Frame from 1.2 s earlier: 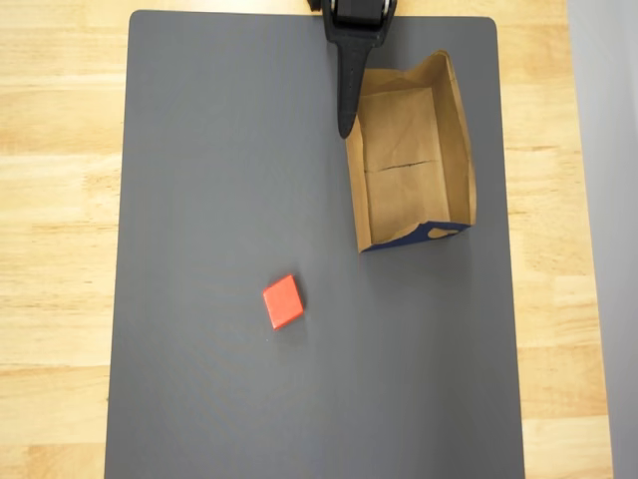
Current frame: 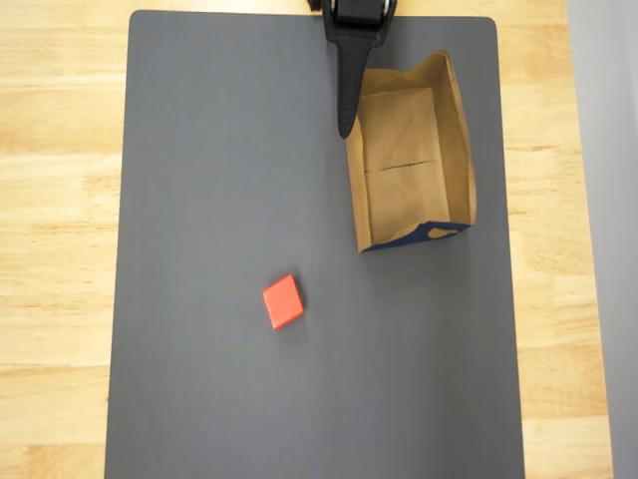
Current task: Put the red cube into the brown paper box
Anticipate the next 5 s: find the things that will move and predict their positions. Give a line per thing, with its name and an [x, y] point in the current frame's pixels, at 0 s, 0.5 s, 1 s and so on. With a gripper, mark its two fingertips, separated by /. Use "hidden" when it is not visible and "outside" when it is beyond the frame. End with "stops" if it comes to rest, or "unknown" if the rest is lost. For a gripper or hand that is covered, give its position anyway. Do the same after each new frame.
black robot gripper: [344, 137]/[344, 133] [344, 137]/[344, 133] [344, 137]/[344, 133] [344, 137]/[344, 133] [344, 137]/[344, 133] [344, 137]/[344, 133] [343, 137]/[343, 133] [340, 136]/[340, 132] [305, 171]/[306, 167] [276, 217]/[276, 203] [266, 280]/[266, 236]

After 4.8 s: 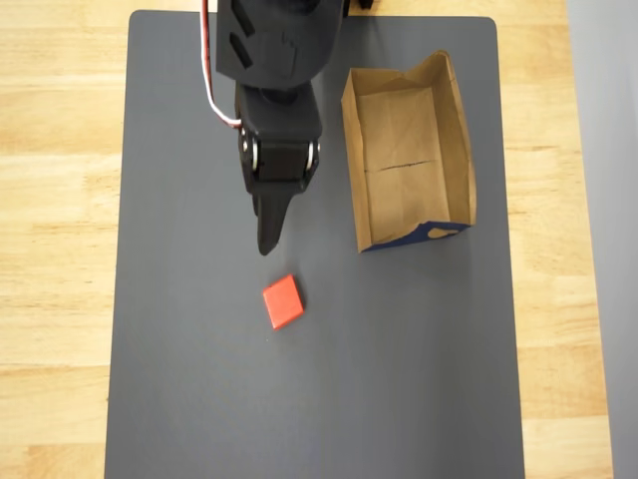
red cube: [283, 301] [283, 301] [283, 301] [283, 301] [283, 303] [307, 278] [405, 198] [410, 161] [404, 179] [398, 198] [395, 210]
black robot gripper: [264, 253]/[262, 226] [276, 303]/[272, 254] [292, 342]/[283, 284] [295, 328]/[284, 280] [294, 326]/[283, 281] [319, 291]/[307, 249] [426, 197]/[393, 166] [432, 157]/[394, 137] [410, 160]/[385, 147] [389, 164]/[377, 157] [356, 162]/[353, 159]

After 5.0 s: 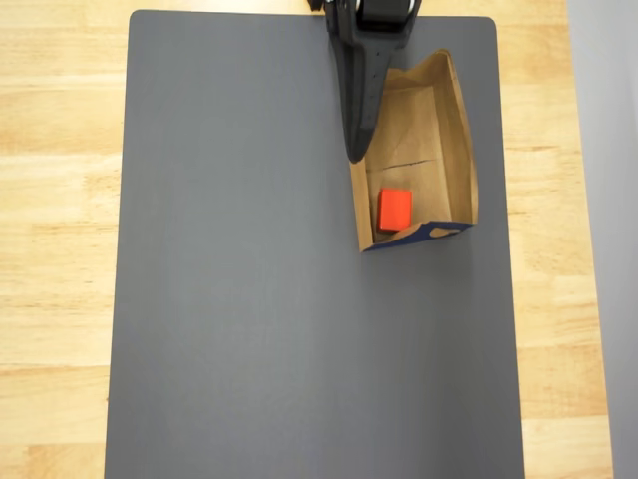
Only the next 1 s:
black robot gripper: [356, 162]/[353, 159] [342, 142]/[339, 138] [337, 137]/[335, 133]

